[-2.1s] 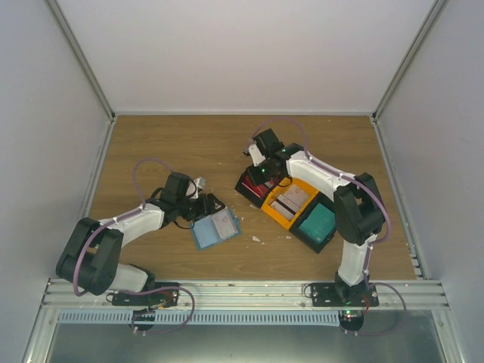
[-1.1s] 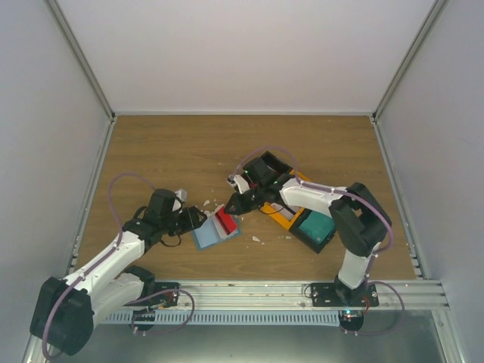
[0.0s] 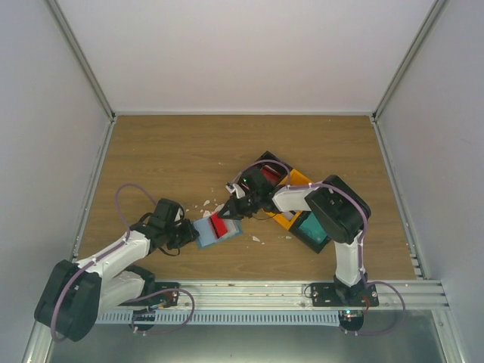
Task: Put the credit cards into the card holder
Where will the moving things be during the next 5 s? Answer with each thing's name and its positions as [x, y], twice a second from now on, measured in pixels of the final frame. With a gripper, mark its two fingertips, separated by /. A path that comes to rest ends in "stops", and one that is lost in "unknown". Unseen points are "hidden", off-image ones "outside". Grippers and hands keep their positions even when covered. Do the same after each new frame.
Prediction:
teal credit card: [318, 224] [318, 224] [318, 224] [318, 224] [318, 224] [318, 224] [318, 224] [318, 224] [313, 224] [300, 222] [293, 219]
black and yellow three-bin tray: [291, 202] [291, 202] [291, 202] [291, 202] [291, 202] [291, 202] [291, 202] [291, 202] [287, 200] [277, 193] [272, 190]
robot's left gripper: [193, 237]/[198, 234] [194, 236]/[199, 234] [195, 236]/[200, 233] [199, 239]/[205, 236] [202, 239]/[207, 237] [203, 239]/[207, 237] [199, 226]/[209, 223] [200, 226]/[211, 222] [207, 228]/[217, 225] [208, 227]/[218, 224] [228, 224]/[237, 222]
robot's right gripper: [218, 217]/[218, 217] [214, 220]/[215, 220] [209, 221]/[215, 222] [214, 217]/[226, 216] [217, 229]/[223, 227] [217, 228]/[226, 225] [262, 189]/[276, 187] [297, 196]/[311, 196] [313, 210]/[319, 211] [289, 209]/[299, 209] [286, 210]/[296, 209]

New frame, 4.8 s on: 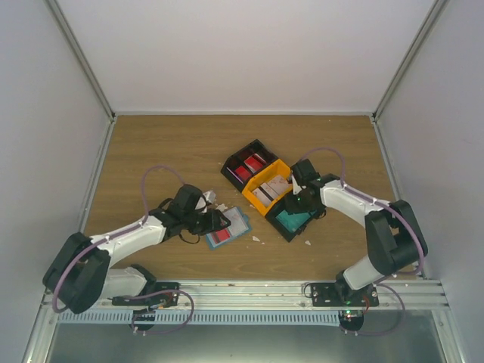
teal credit card: [293, 219] [292, 219] [290, 219] [292, 219] [292, 219] [291, 219] [291, 220] [290, 220] [287, 218] [287, 213] [274, 206]
robot's left gripper: [221, 226]/[230, 223] [257, 221]/[264, 220] [269, 227]/[275, 226] [271, 225]/[276, 224] [268, 222]/[273, 221] [256, 221]/[262, 220] [255, 220]/[261, 219] [255, 220]/[260, 219] [255, 220]/[260, 219] [255, 220]/[260, 220] [249, 213]/[259, 211]
robot's right gripper: [286, 209]/[297, 207] [281, 215]/[290, 214] [283, 213]/[287, 213] [278, 216]/[280, 215] [274, 220]/[281, 219] [270, 226]/[280, 223] [270, 224]/[278, 221] [273, 223]/[277, 221] [275, 221]/[277, 220] [278, 217]/[279, 217] [276, 199]/[276, 199]

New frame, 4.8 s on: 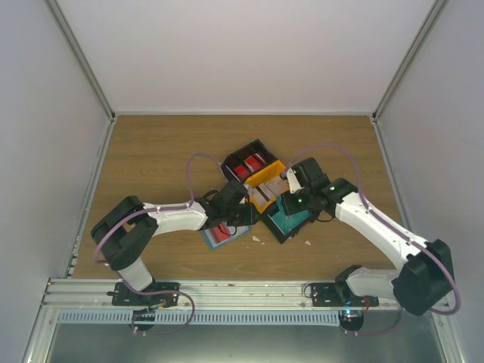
teal credit card: [286, 204] [260, 208] [246, 211] [234, 215] [218, 221] [217, 226] [218, 225] [219, 229] [221, 229] [224, 228] [226, 227]
robot's left gripper: [254, 217]/[261, 216] [237, 212]/[249, 210] [242, 213]/[245, 212] [236, 216]/[236, 216] [214, 222]/[215, 222] [216, 230]/[217, 229] [217, 226]/[218, 226] [220, 229]/[221, 229] [221, 231]/[221, 231] [224, 230]/[224, 229] [226, 230]/[227, 228]
robot's right gripper: [282, 203]/[283, 203] [258, 202]/[258, 202] [245, 205]/[245, 205] [245, 207]/[251, 206] [239, 219]/[251, 213] [243, 221]/[250, 218] stops

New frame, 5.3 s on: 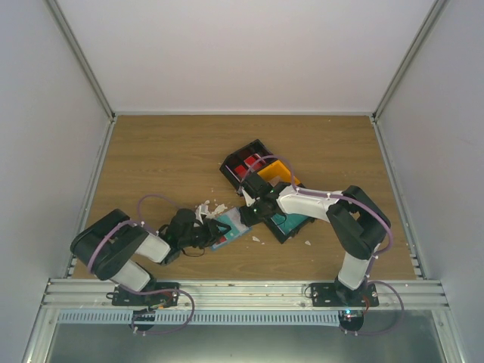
robot's left gripper: [226, 231]/[230, 228] [220, 234]/[229, 227] [222, 232]/[228, 228] [226, 230]/[233, 227] [223, 234]/[228, 231] [227, 232]/[230, 230] [214, 230]/[224, 226] [193, 240]/[204, 234] [204, 240]/[210, 236] [213, 232]/[217, 229] [199, 228]/[205, 225]
robot's right gripper: [242, 222]/[248, 220] [242, 222]/[247, 220] [242, 222]/[247, 220] [242, 222]/[247, 220] [242, 222]/[247, 220] [242, 222]/[249, 219] [242, 219]/[252, 216] [245, 219]/[246, 219] [238, 211]/[239, 210] [224, 223]/[225, 222] [218, 232]/[221, 231]

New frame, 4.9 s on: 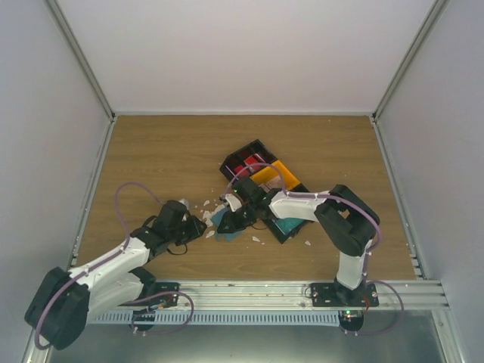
blue card holder: [228, 225] [229, 222] [229, 222] [230, 222] [230, 220] [231, 219] [231, 218] [239, 208] hidden hidden [222, 239]
robot's left gripper: [200, 228]/[206, 225] [209, 226]/[217, 223] [213, 220]/[221, 217] [213, 217]/[221, 214] [215, 222]/[219, 221] [217, 221]/[220, 220] [217, 221]/[220, 220] [200, 207]/[211, 203] [192, 192]/[204, 187] [188, 192]/[200, 187] [192, 216]/[205, 209]
robot's right gripper: [218, 231]/[221, 231] [216, 223]/[223, 220] [232, 216]/[236, 215] [231, 225]/[235, 223] [229, 222]/[236, 220] [233, 217]/[243, 215] [232, 220]/[234, 219] [238, 207]/[241, 205] [236, 229]/[240, 226] [211, 253]/[221, 244] [219, 222]/[231, 216]

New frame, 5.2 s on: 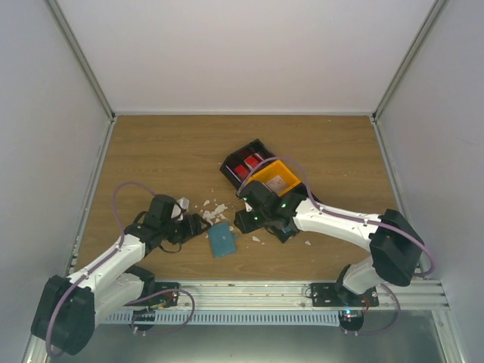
robot's left gripper: [198, 231]/[210, 225] [205, 245]/[216, 239] [205, 243]/[213, 239] [205, 243]/[213, 239] [207, 243]/[214, 239] [208, 242]/[215, 239] stops
robot's right gripper: [235, 224]/[246, 219] [234, 233]/[242, 229] [236, 232]/[238, 231] [237, 233]/[237, 233] [229, 234]/[229, 234] [224, 234]/[224, 234] [222, 233]/[222, 233] [221, 235]/[221, 235] [220, 236]/[220, 235] stops

